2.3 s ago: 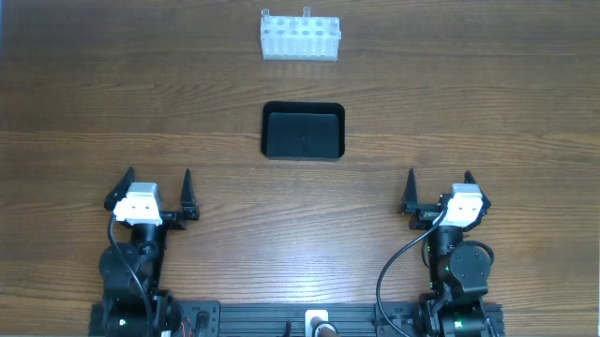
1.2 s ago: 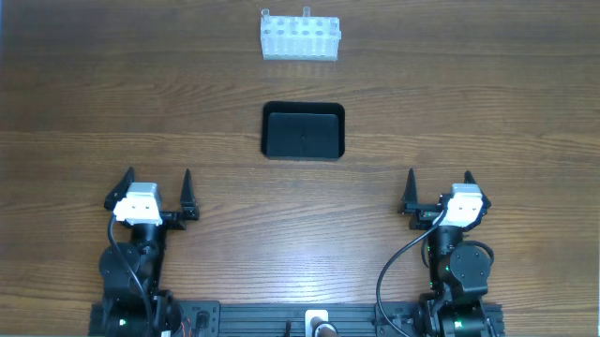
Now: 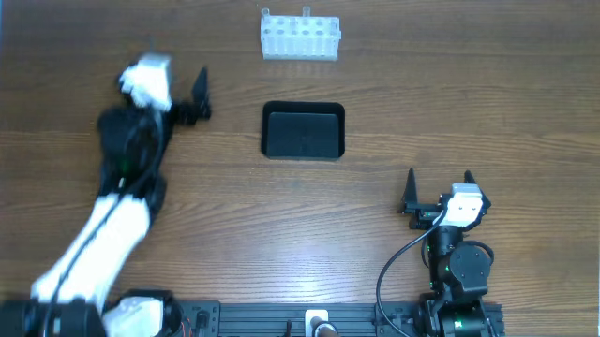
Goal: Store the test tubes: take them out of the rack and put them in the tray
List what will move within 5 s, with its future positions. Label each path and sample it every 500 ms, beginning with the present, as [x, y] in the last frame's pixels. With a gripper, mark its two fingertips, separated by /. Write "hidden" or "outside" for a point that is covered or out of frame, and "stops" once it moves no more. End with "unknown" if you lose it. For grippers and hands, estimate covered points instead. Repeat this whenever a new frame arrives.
clear test tube: [267, 27] [267, 27] hidden hidden hidden hidden hidden hidden hidden hidden [283, 121]
left gripper: [152, 43]/[205, 65] [208, 17]/[261, 22] [227, 11]/[275, 13] [245, 9]/[280, 9] [258, 12]/[273, 12] [262, 12]/[271, 12] [264, 13]/[272, 13] [264, 13]/[273, 13] outside [273, 63]/[283, 65] [282, 110]/[292, 112]

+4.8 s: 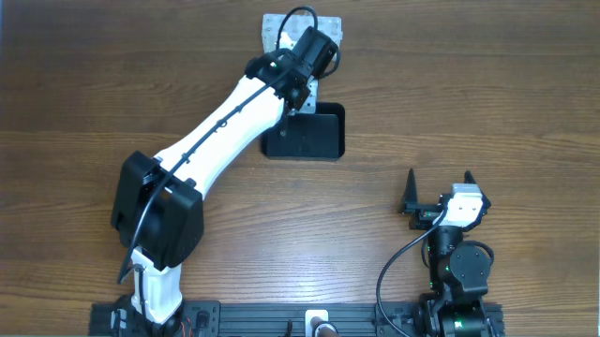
clear test tube: [286, 118] [280, 126] [276, 131] stops
left gripper: [285, 108]/[294, 110] [278, 113]/[288, 115] [273, 116]/[285, 118] [269, 102]/[292, 107] [270, 48]/[306, 54] [265, 35]/[315, 38] [270, 28]/[317, 30] [279, 30]/[309, 32] [289, 32]/[300, 33] [290, 32]/[299, 33] [280, 27]/[290, 28]

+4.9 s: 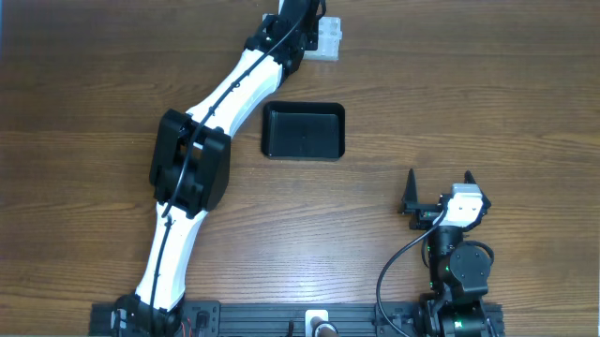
clear test tube: hidden hidden [284, 62] [289, 114] [287, 125] [286, 132] [279, 133] stops
left gripper: [290, 32]/[299, 33] [253, 13]/[264, 14] [280, 47]/[290, 48] [286, 102]/[295, 103] [284, 111]/[293, 112] [283, 117]/[292, 118] [277, 99]/[304, 103] [263, 47]/[309, 52] [159, 13]/[223, 13] [109, 105]/[173, 104] [118, 149]/[179, 151]

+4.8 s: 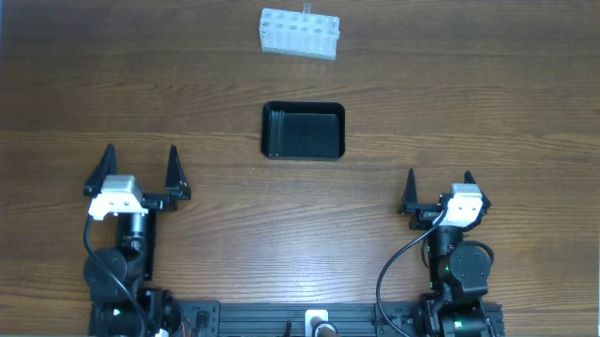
left gripper: [111, 143]/[173, 144] [132, 162]/[189, 165] [138, 166]/[193, 168] stops
right gripper: [411, 168]/[468, 170] [411, 168]/[468, 170] [411, 168]/[468, 170] [411, 168]/[468, 170] [412, 167]/[469, 168] [412, 149]/[468, 153] [353, 110]/[407, 109] [294, 69]/[345, 64] [289, 49]/[338, 45] [284, 29]/[331, 26] [282, 13]/[324, 12]

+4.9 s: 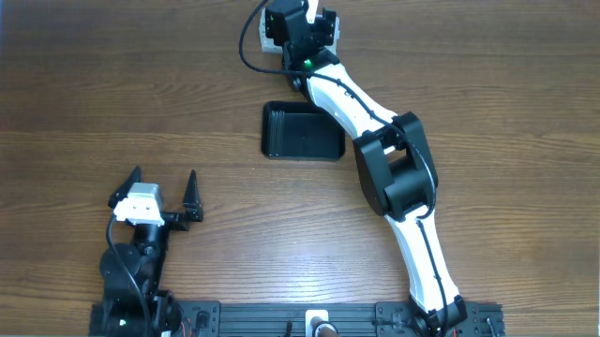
clear test tube: hidden hidden hidden hidden hidden hidden hidden hidden [298, 120] [297, 129] [295, 133]
right gripper: [279, 13]/[325, 11] [291, 14]/[319, 14] [299, 15]/[314, 15] [302, 15]/[311, 15] [303, 15]/[312, 15] [302, 13]/[312, 13] [301, 9]/[311, 9] [304, 19]/[315, 19] [296, 93]/[306, 93] [294, 117]/[303, 117] [290, 121]/[305, 121]

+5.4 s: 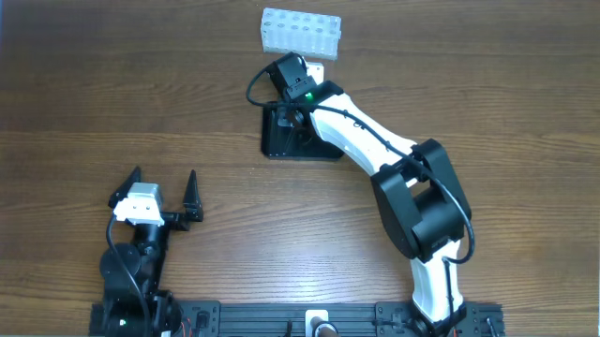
clear test tube: [336, 44] hidden hidden hidden hidden hidden hidden hidden [337, 105] [333, 115] [327, 127]
right gripper: [287, 124]/[307, 124] [296, 61]/[344, 61] [310, 28]/[363, 28] [317, 32]/[361, 32] [326, 34]/[353, 34] [334, 36]/[345, 36] [335, 29]/[345, 29] [337, 13]/[347, 13] [334, 78]/[344, 78] [329, 104]/[339, 104] [324, 116]/[333, 116]

